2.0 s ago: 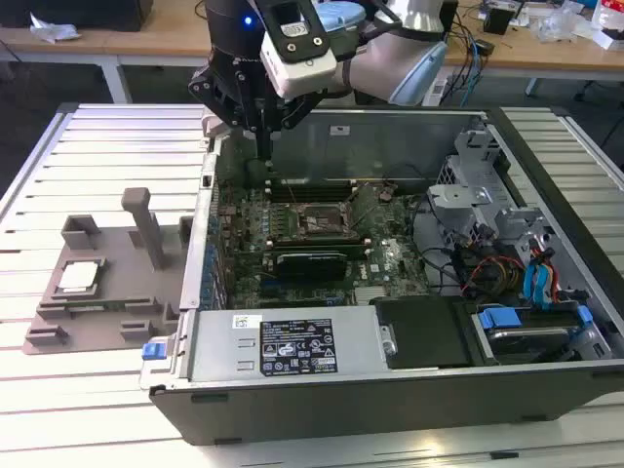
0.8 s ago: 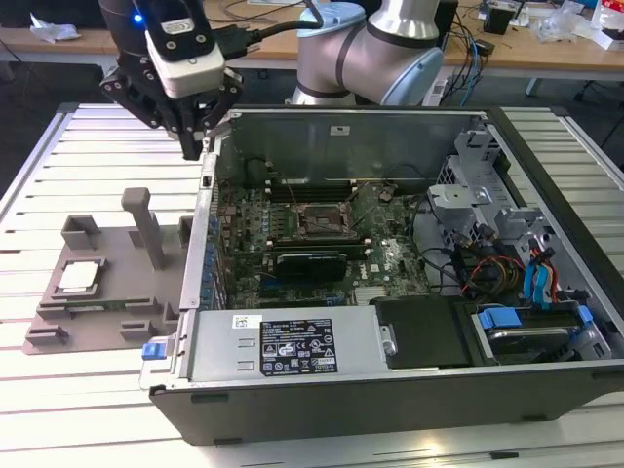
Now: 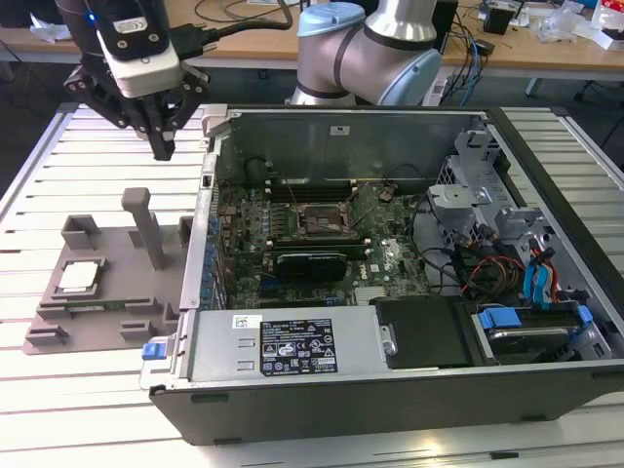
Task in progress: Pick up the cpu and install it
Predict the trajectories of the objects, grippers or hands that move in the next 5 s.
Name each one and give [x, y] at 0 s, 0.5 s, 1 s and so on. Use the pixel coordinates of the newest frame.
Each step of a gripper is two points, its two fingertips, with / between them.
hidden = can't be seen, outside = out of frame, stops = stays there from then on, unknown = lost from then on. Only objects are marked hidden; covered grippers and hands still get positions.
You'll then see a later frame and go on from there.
gripper: [170, 158]/[169, 158] [155, 158]/[154, 158] [141, 158]/[141, 158] [128, 158]/[127, 158] [112, 159]/[112, 159] [102, 159]/[102, 159] [92, 159]/[91, 159] [73, 159]/[72, 159] [45, 159]/[44, 159] [22, 160]/[22, 160] [19, 160]/[18, 160]

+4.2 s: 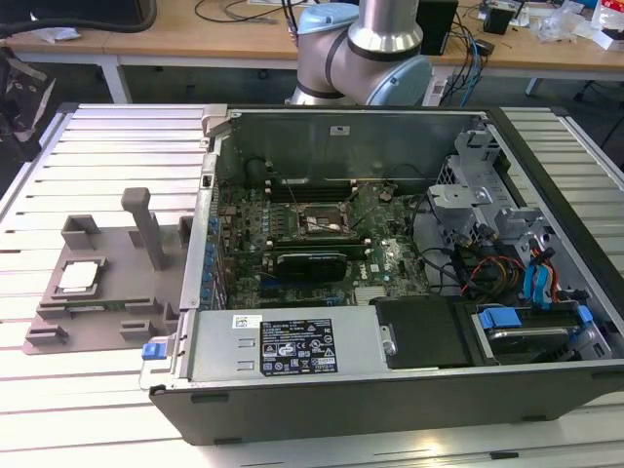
gripper: [34, 160]/[33, 160] [19, 160]/[19, 160] [19, 160]/[18, 160] [19, 160]/[18, 160] [22, 160]/[14, 160] [35, 159]/outside [37, 162]/outside [40, 160]/outside [41, 161]/outside [42, 164]/outside [43, 166]/outside

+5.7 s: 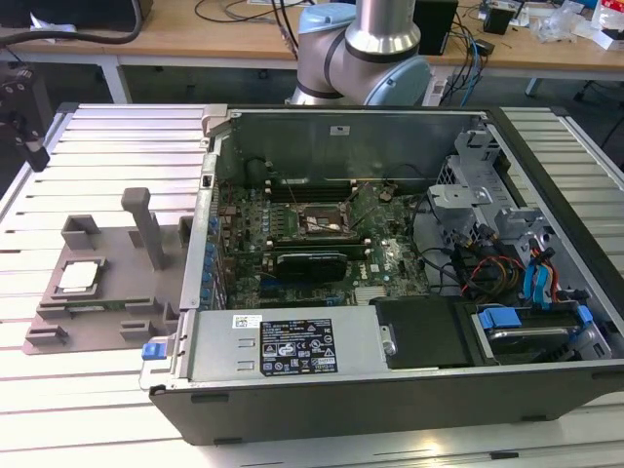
gripper: [45, 170]/outside [48, 174]/outside [49, 176]/outside [50, 178]/[0, 180] [52, 180]/[2, 183] [53, 182]/[3, 185] [54, 184]/[5, 187] [56, 187]/[7, 189] [57, 189]/[8, 191] stops

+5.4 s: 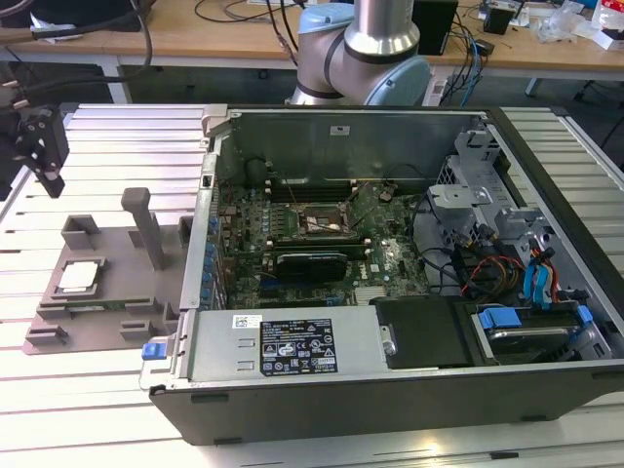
gripper: [61, 195]/[13, 198] [62, 197]/[14, 199] [63, 199]/[15, 201] [64, 200]/[17, 203] [65, 202]/[18, 205] [66, 203]/[19, 206] [67, 205]/[20, 208] [67, 206]/[21, 209] [69, 209]/[23, 212] [70, 211]/[25, 214] [71, 213]/[26, 216]

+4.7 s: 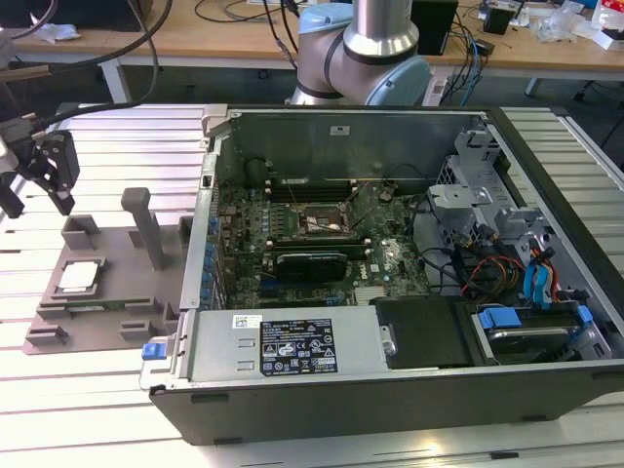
gripper: [71, 212]/[25, 215] [72, 214]/[26, 216] [72, 215]/[27, 218] [73, 216]/[28, 219] [74, 218]/[30, 221] [75, 220]/[31, 222] [76, 221]/[32, 223] [76, 222]/[32, 224] [77, 223]/[33, 225] stops

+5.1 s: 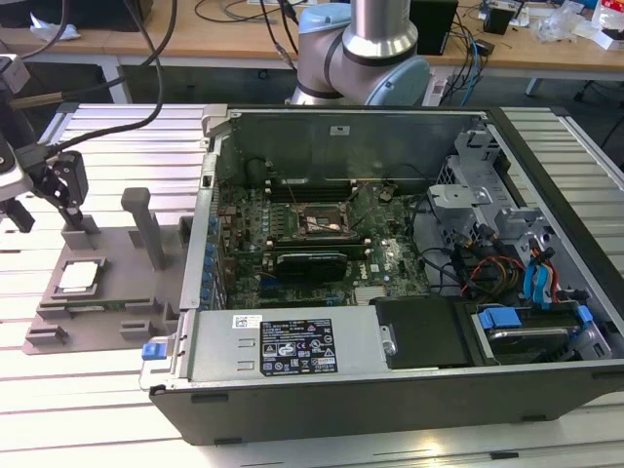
gripper: [79, 226]/[36, 229] [82, 231]/[40, 234] [83, 233]/[41, 236] [84, 235]/[42, 238] [86, 238]/[44, 241] [88, 241]/[46, 244] [89, 243]/[48, 246] [90, 245]/[49, 247] [91, 246]/[50, 249] stops

